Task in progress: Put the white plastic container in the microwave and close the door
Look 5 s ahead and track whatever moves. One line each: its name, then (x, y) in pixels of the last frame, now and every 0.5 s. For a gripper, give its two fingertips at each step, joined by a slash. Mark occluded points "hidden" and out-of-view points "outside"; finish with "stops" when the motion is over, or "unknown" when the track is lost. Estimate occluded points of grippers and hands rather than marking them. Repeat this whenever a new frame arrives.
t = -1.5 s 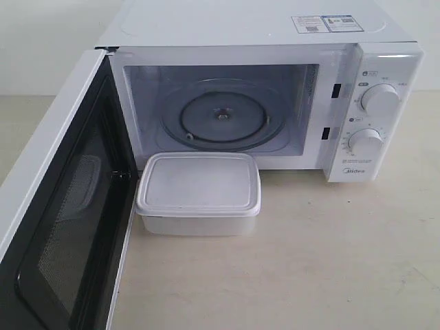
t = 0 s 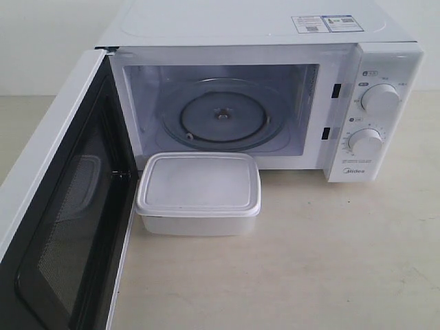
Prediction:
robot's right gripper: outside (407, 127)/(407, 127) (309, 148)/(309, 148) (252, 205)/(252, 205) (200, 214)/(200, 214) (175, 222)/(175, 222) (179, 225)/(179, 225) (193, 229)/(193, 229) (275, 206)/(275, 206) (256, 194)/(278, 211) (254, 171)/(276, 186)

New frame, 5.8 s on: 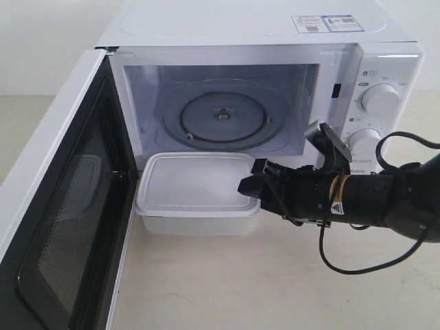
white plastic container: (199, 194) (193, 195) (188, 197) (193, 197) (207, 198) (254, 204) (274, 211) stops
microwave door: (67, 212) (64, 211) stops
robot's right gripper: (240, 186)/(260, 201) (247, 192)/(250, 194) (246, 194)/(248, 195) (263, 190)/(265, 191) (257, 180)/(258, 181) (308, 206)/(309, 207) (336, 210)/(337, 211) stops

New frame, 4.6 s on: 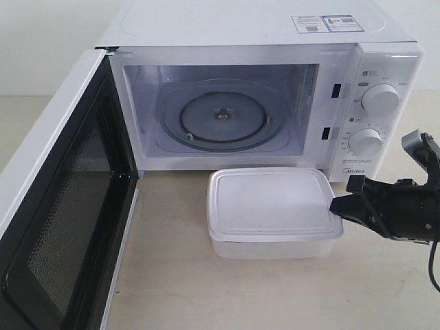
robot's right gripper: (336, 211)/(337, 212) (336, 211)/(337, 212) (336, 211)/(337, 212) (332, 210)/(347, 219) (341, 203)/(368, 215) (329, 204)/(354, 216) (326, 207)/(350, 220) stops

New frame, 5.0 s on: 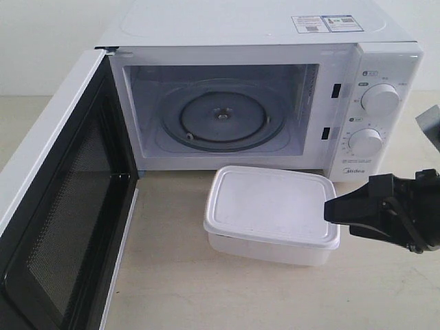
white plastic container: (272, 215) (272, 215) (272, 215) (272, 215) (272, 215) (272, 215) (272, 215) (280, 201) stops
robot's right gripper: (324, 209)/(348, 223) (321, 210)/(344, 224) (322, 210)/(345, 224) (325, 209)/(348, 223) (326, 207)/(350, 223) (291, 247)/(320, 261) (288, 244)/(316, 265) (307, 197)/(332, 219) (310, 197)/(337, 219) (305, 208)/(333, 233) (302, 195)/(323, 227)

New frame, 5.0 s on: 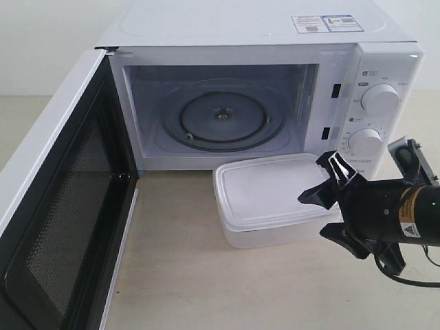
white plastic container: (278, 200) (278, 200) (275, 204) (269, 210) (259, 215) (252, 214) (246, 212) (246, 212) (246, 212) (246, 212) (241, 203)
robot's right gripper: (302, 195)/(323, 227) (321, 200)/(330, 219) (330, 210)/(337, 222) (332, 225)/(333, 225) (313, 247)/(313, 247) (285, 230)/(289, 232) (269, 214)/(287, 240) (271, 217)/(285, 244) (272, 209)/(286, 235) (278, 211)/(291, 235) (283, 220)/(285, 223)

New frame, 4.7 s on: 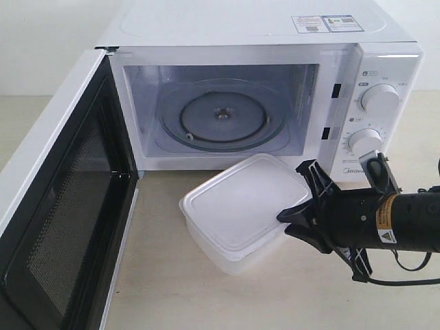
white plastic container: (246, 212) (237, 197) (229, 181) (221, 158) (216, 125) (214, 112) (212, 111) (212, 116) stops
robot's right gripper: (282, 218)/(287, 227) (279, 217)/(281, 220) (264, 206)/(265, 208) (267, 145)/(268, 147) (259, 106)/(260, 108) (244, 117)/(245, 119) (241, 117)/(242, 120) (227, 98)/(233, 121) (177, 145)/(178, 146) (168, 166)/(169, 167) (177, 170)/(177, 170)

